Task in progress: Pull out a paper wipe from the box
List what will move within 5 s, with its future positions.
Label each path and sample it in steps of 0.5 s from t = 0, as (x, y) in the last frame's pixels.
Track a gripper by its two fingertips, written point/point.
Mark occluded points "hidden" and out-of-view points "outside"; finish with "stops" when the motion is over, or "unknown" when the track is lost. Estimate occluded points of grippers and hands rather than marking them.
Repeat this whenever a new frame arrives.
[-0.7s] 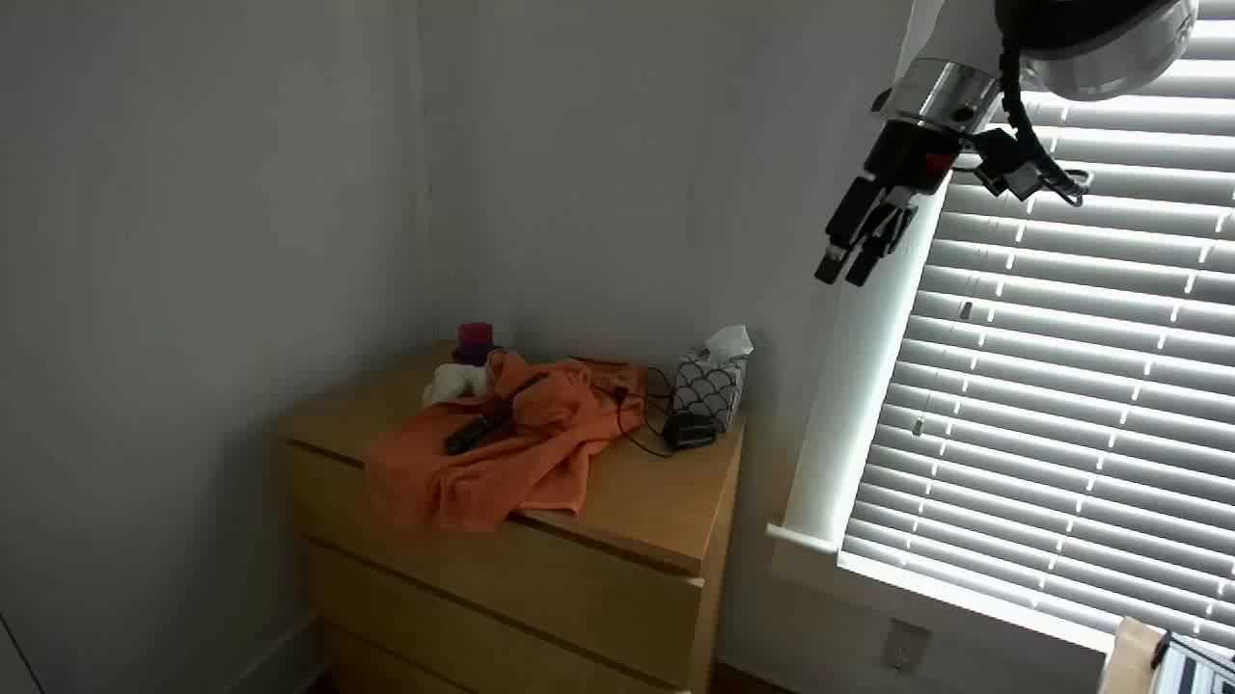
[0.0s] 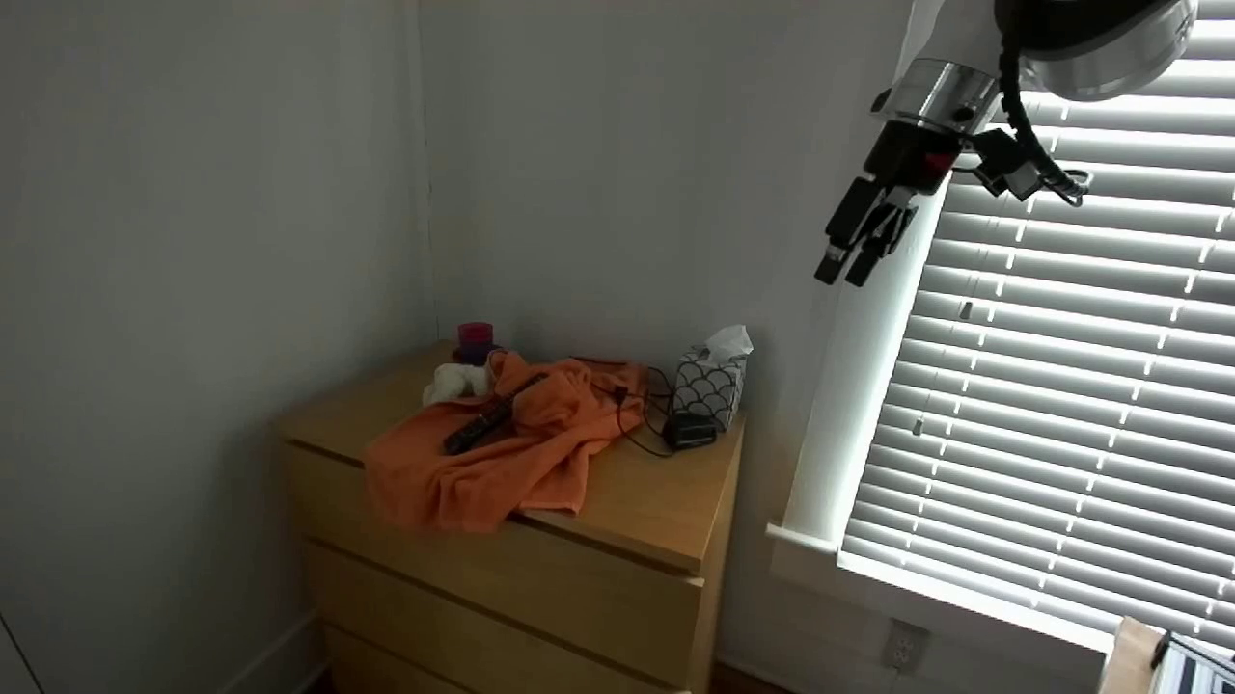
white paper tissue: (728, 345) (728, 345) (728, 345) (728, 345) (728, 345) (728, 345) (727, 345) (725, 343) (722, 333) (716, 315) (704, 290)
gripper: (852, 283)/(825, 282) (826, 249)/(796, 240) (783, 246)/(754, 240) (772, 281)/(746, 281) (773, 312)/(746, 317) (759, 324)/(734, 331) (741, 333)/(728, 338) (735, 334)/(735, 334) (727, 313)/(727, 313) (711, 262)/(711, 262) (703, 230)/(703, 230)

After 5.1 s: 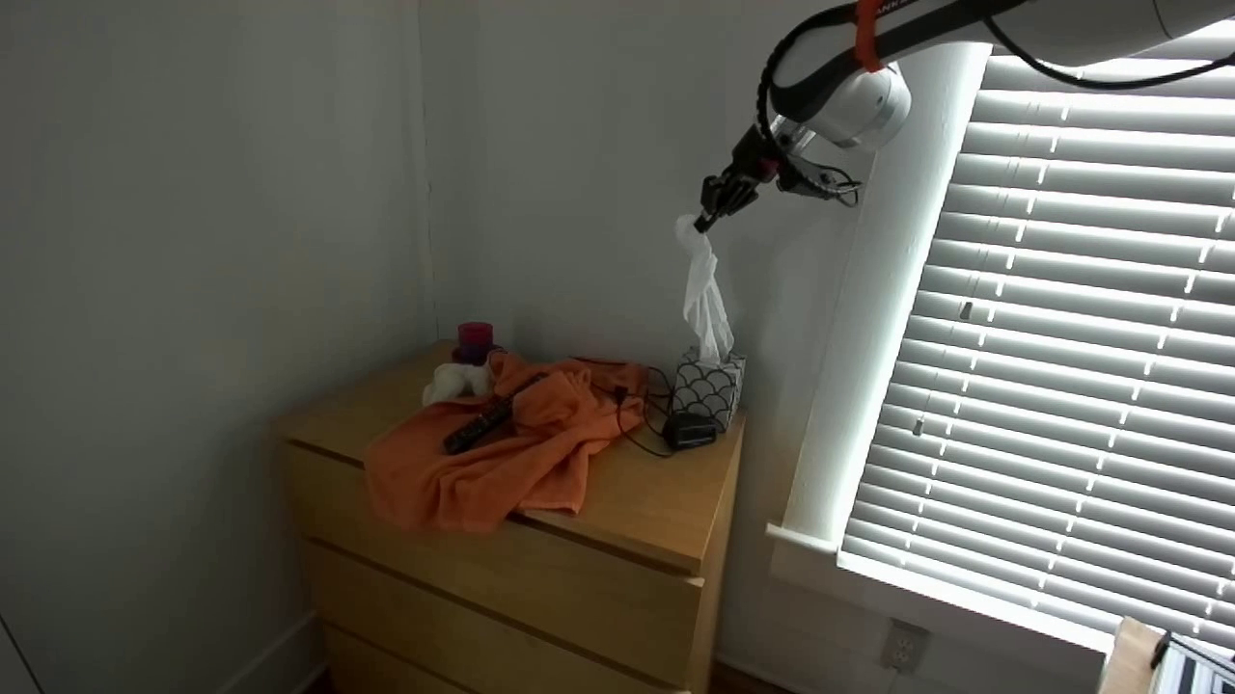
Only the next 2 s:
white paper tissue: (702, 287) (654, 343) (639, 387) (626, 431) (625, 441)
gripper: (699, 229)/(699, 229) (663, 281)/(663, 281) (647, 346)/(646, 346) (639, 402)/(638, 402) (638, 436)/(630, 436)

